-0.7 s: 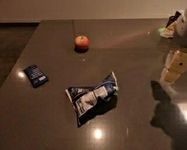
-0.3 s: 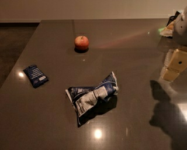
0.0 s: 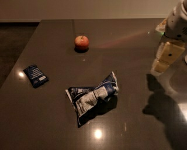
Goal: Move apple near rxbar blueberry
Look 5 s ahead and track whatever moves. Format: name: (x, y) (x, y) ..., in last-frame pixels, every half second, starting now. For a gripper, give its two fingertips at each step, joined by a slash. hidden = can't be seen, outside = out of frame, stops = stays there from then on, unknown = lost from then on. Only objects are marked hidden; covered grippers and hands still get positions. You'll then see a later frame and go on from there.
red apple: (82, 43) (82, 43) (82, 43) (82, 43) (82, 43) (82, 43) (82, 43) (81, 43) (80, 43) (78, 44) (72, 51)
robot gripper: (155, 73)/(157, 29) (135, 60)/(142, 23) (119, 55)/(127, 25) (104, 54)/(113, 31) (89, 54)/(98, 36) (85, 54)/(92, 37) (81, 53)/(88, 38) (80, 51)/(85, 39) (79, 49)/(82, 41) (78, 50)/(81, 41) (74, 58)/(75, 47)

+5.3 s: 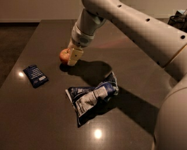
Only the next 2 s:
red apple: (67, 57) (61, 61) (56, 64) (53, 64) (53, 63)
robot gripper: (71, 65)/(70, 52) (65, 70)/(63, 56) (60, 72)/(58, 58) (58, 74)/(55, 56) (60, 77)/(54, 48)

